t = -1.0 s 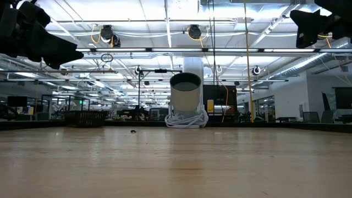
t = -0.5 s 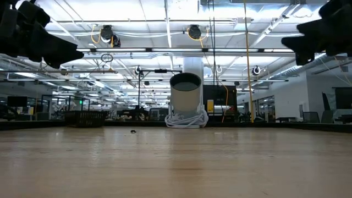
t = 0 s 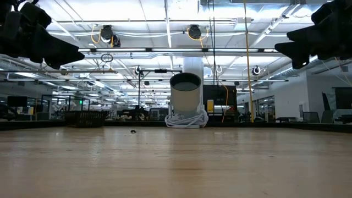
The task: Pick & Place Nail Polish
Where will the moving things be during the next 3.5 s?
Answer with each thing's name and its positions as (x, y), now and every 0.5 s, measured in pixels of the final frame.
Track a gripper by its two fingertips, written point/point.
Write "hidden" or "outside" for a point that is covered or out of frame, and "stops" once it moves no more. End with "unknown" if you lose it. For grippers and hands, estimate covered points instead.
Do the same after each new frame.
robot's right gripper: (285, 45)/(275, 53) (284, 51)/(274, 56) stops

